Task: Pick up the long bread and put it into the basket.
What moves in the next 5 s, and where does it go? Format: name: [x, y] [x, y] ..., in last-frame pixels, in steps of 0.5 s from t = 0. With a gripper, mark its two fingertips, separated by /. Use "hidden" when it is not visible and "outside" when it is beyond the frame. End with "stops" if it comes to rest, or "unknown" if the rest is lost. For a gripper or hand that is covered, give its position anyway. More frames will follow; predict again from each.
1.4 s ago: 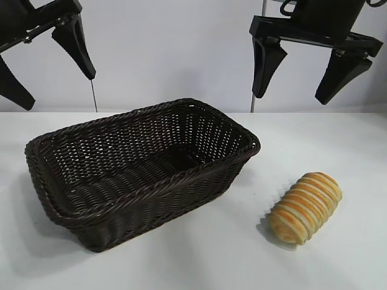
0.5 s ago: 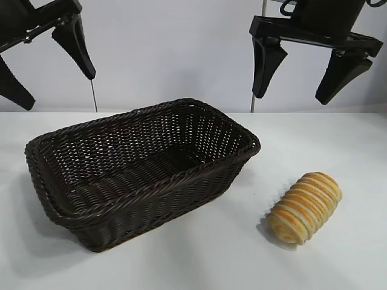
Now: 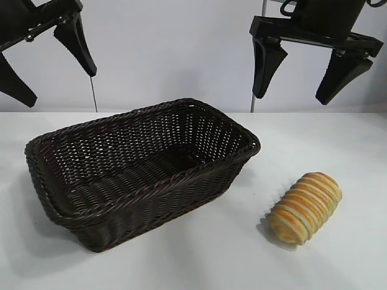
dark wicker basket: [142, 172] [142, 172] [142, 172] [142, 172] [147, 173] [154, 174] [163, 126] [168, 140] [172, 159] [175, 169] [175, 169]
left gripper: [32, 106]/[94, 76] [26, 143]/[90, 110] [20, 180]/[87, 144] [14, 217]/[83, 177] [48, 196]/[67, 189] [58, 184]/[72, 179] [68, 129]/[81, 124] [69, 134]/[98, 125] [69, 144]/[114, 132] [55, 127]/[111, 112] [42, 105]/[100, 87]
right gripper: [258, 98]/[323, 104] [258, 98]/[323, 104] [258, 98]/[323, 104] [258, 98]/[323, 104] [258, 98]/[323, 104] [258, 98]/[323, 104] [258, 98]/[323, 104] [258, 98]/[323, 103] [257, 97]/[322, 102] [256, 97]/[322, 104] [262, 106]/[330, 113]

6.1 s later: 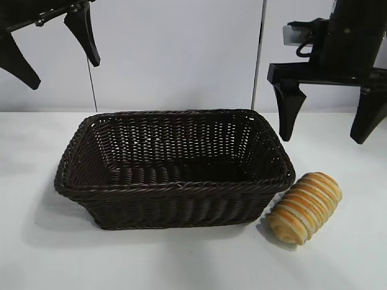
long striped bread: [305, 208] [305, 208] [305, 208] [305, 208] [305, 208] [307, 207] [314, 195] [322, 166] [329, 137] [296, 98] [229, 101]
right gripper: [285, 141]/[359, 144] [285, 158]/[359, 162] [315, 132]/[386, 140] [314, 160]/[386, 183] [308, 175]/[378, 204] [312, 184]/[360, 207] [327, 182]/[343, 191] [334, 150]/[348, 157] [342, 118]/[353, 122] [309, 77]/[321, 81] [242, 80]/[253, 85]

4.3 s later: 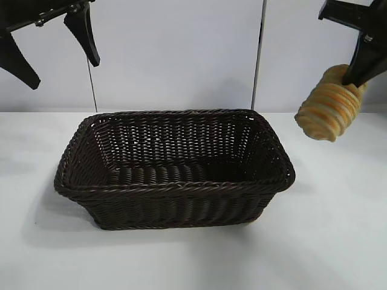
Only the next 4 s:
long striped bread: [331, 103] [238, 90] [212, 123] [202, 168] [203, 171] stops
right gripper: [343, 83]/[354, 86] [252, 68]/[263, 73] [224, 102]/[235, 107] [202, 117]/[224, 125] [201, 77]/[260, 99] [230, 74]/[293, 93] [260, 70]/[325, 86] [270, 71]/[336, 85] [272, 72]/[338, 85]

